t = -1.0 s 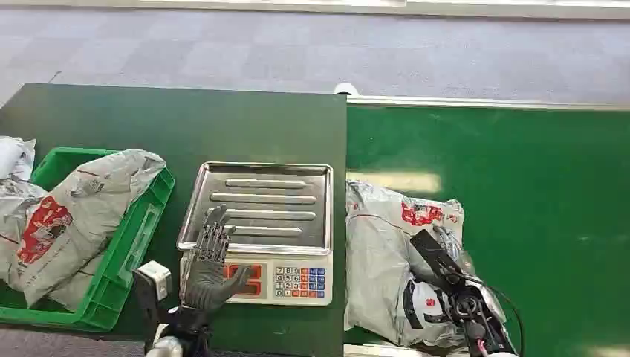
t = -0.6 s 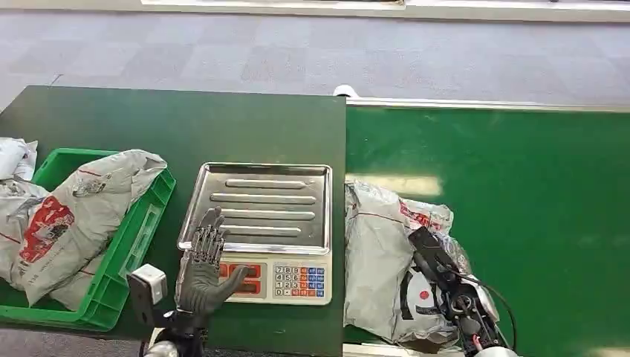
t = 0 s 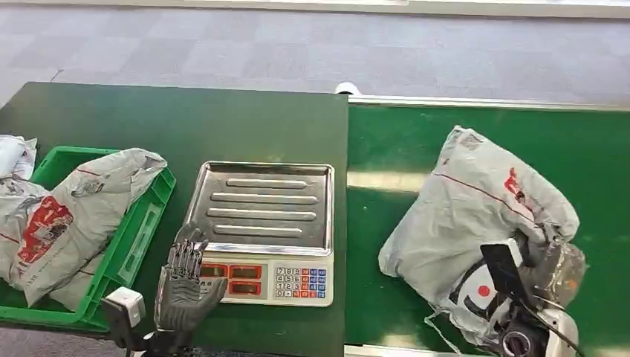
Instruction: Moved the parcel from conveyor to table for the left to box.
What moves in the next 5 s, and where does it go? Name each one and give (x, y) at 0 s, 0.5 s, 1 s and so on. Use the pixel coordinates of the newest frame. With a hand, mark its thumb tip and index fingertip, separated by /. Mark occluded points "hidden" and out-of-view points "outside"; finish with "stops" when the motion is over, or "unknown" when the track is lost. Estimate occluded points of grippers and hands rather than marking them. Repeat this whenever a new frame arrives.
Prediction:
grey plastic parcel with SF logo: (478, 237) (515, 209) (455, 170) (355, 172) (295, 203) (275, 225) (274, 226) (274, 227) (275, 228) (280, 227) (283, 222)
left robot hand: (223, 280)/(199, 230) (222, 278)/(191, 220) (213, 253)/(174, 191) (195, 220)/(146, 159) (178, 203)/(118, 145) (159, 200)/(91, 146) (173, 204)/(109, 146) (186, 208)/(127, 145) (208, 212)/(170, 153) (250, 216)/(259, 182) (263, 214)/(265, 193)
right robot hand: (518, 240)/(547, 227) (558, 230)/(598, 215) (504, 187)/(543, 174) (411, 163)/(437, 146) (340, 174)/(359, 156) (307, 190)/(330, 171) (321, 178)/(353, 142) (334, 166)/(375, 114) (347, 170)/(399, 102) (357, 211)/(420, 136) (367, 235)/(429, 167)

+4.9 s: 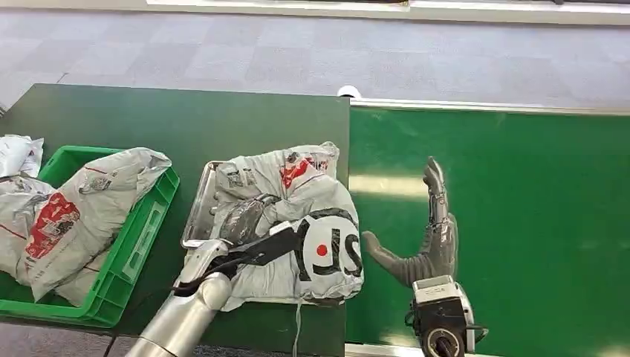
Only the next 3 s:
grey plastic parcel with SF logo: (285, 226) (275, 212) (175, 159) (107, 157) (46, 167) (20, 180) (25, 178)
left robot hand: (270, 219)/(277, 197) (243, 200)/(232, 179) (141, 175)/(114, 150) outside outside outside outside
right robot hand: (365, 234)/(428, 165) (370, 240)/(431, 175) (377, 245)/(440, 182) (382, 245)/(446, 185) (387, 243)/(450, 187) (387, 245)/(444, 188) (385, 245)/(442, 191)

